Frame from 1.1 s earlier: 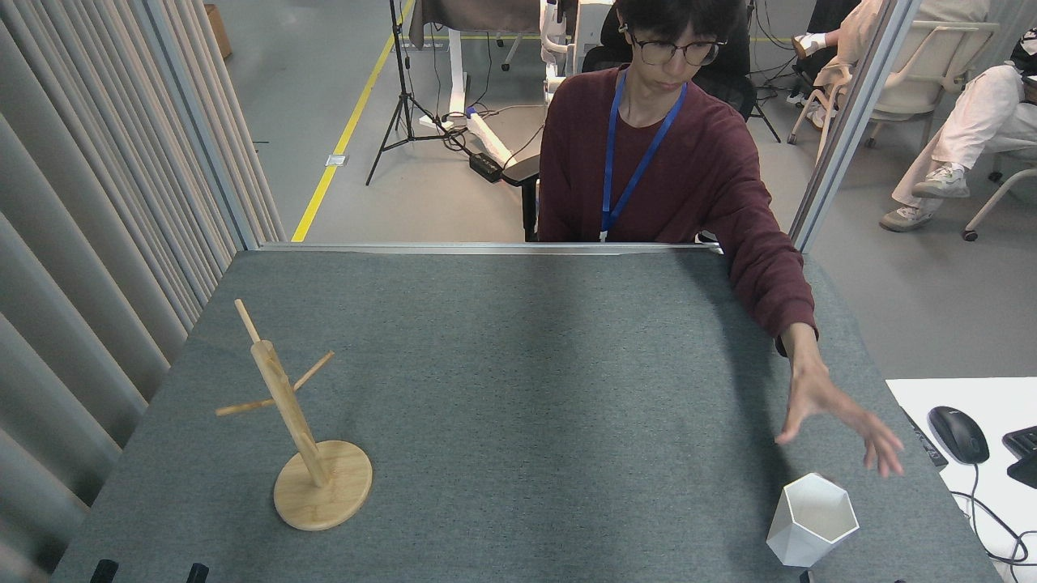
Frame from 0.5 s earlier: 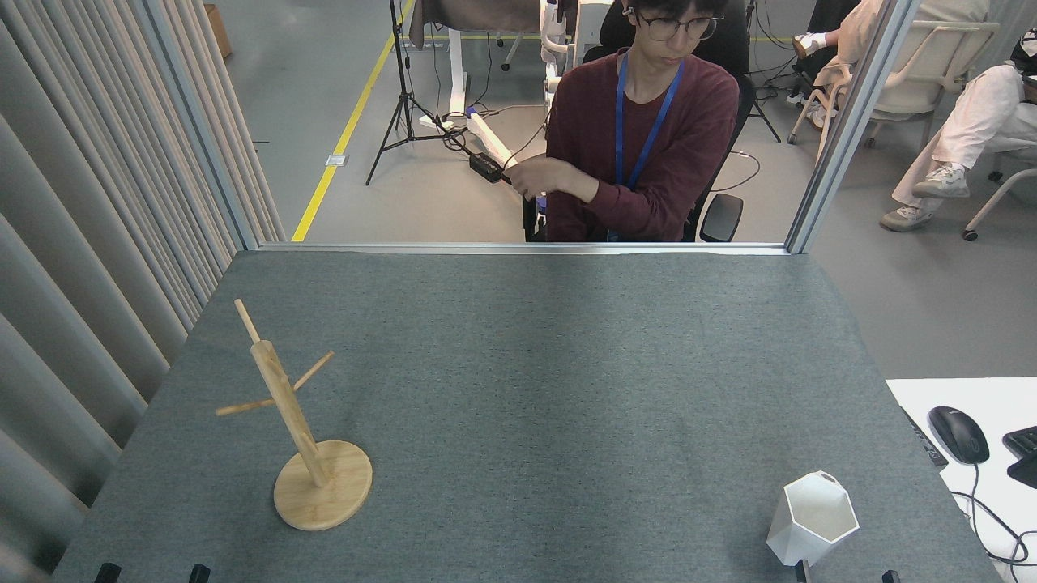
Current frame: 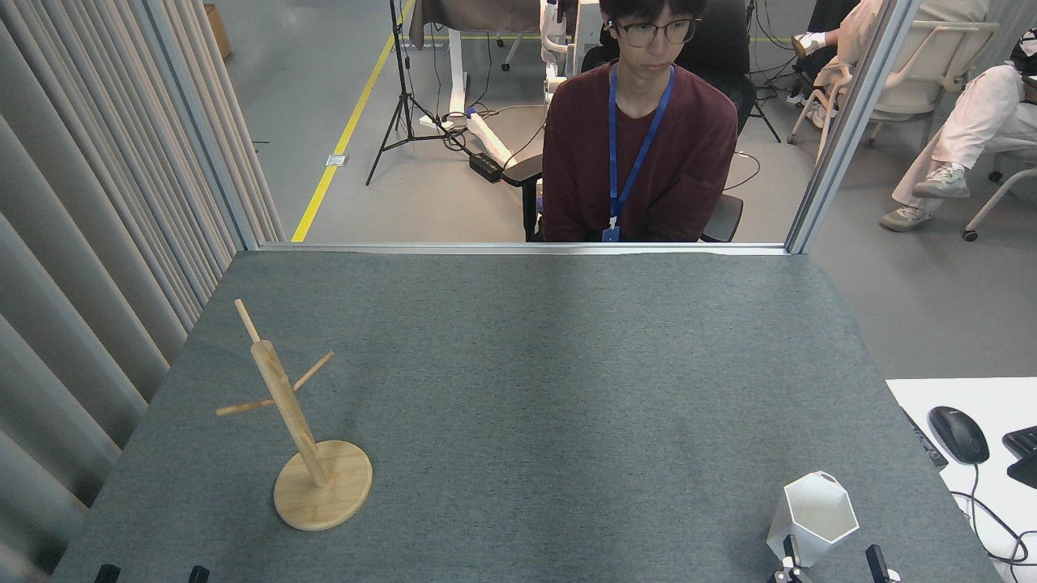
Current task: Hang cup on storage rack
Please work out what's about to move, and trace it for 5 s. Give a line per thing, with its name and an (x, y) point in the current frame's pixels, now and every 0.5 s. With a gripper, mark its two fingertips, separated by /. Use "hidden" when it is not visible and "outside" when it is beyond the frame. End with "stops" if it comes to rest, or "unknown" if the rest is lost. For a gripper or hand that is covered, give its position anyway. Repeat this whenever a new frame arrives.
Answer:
white hexagonal cup: (812, 520) (813, 518) (813, 514) (813, 515) (812, 518) (815, 516) (806, 486) (781, 428) (632, 432) (564, 472) (530, 490)
robot's left gripper: (116, 561)/(198, 562) (111, 563)/(193, 563) (108, 563)/(191, 562) (105, 563)/(188, 562) (104, 563)/(188, 562) (103, 566)/(187, 565) (108, 553)/(191, 553) (328, 495)/(392, 537) (478, 489)/(534, 548) (518, 473)/(571, 533) (522, 469)/(571, 524)
robot's right gripper: (867, 544)/(790, 538) (852, 530)/(778, 524) (841, 521)/(769, 516) (844, 522)/(773, 520) (851, 520)/(780, 518) (851, 511)/(785, 509) (836, 482)/(794, 481) (807, 413)/(763, 409) (631, 424)/(588, 432) (574, 465)/(531, 479) (541, 479)/(496, 496)

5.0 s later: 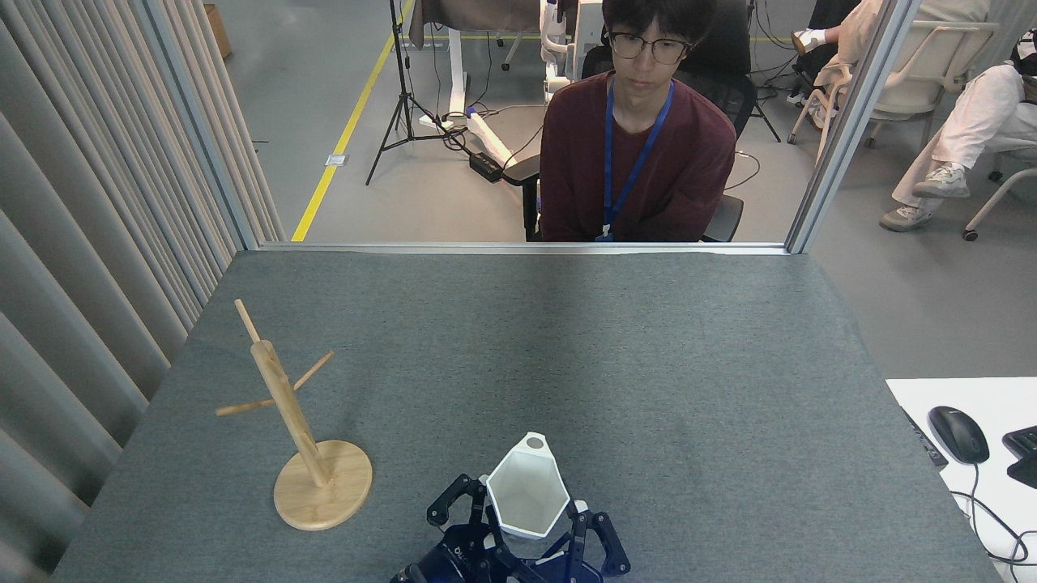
white hexagonal cup: (528, 491) (530, 495) (524, 496) (372, 477) (167, 469) (228, 450) (254, 452) (219, 452) (209, 440) (220, 431) (246, 429)
robot's left gripper: (528, 471)/(570, 519) (548, 483)/(561, 497) (544, 482)/(557, 497) (415, 455)/(430, 464) (166, 434)/(187, 435) (236, 422)/(254, 427) (254, 428)/(272, 435) (214, 425)/(237, 431) (203, 415)/(226, 421) (213, 406)/(237, 413) (212, 405)/(284, 434)
robot's right gripper: (540, 479)/(495, 497) (560, 485)/(483, 515) (635, 426)/(550, 438) (822, 543)/(744, 530) (823, 557)/(745, 546) (822, 563)/(744, 552) (819, 566)/(742, 555) (818, 562)/(740, 553) stops

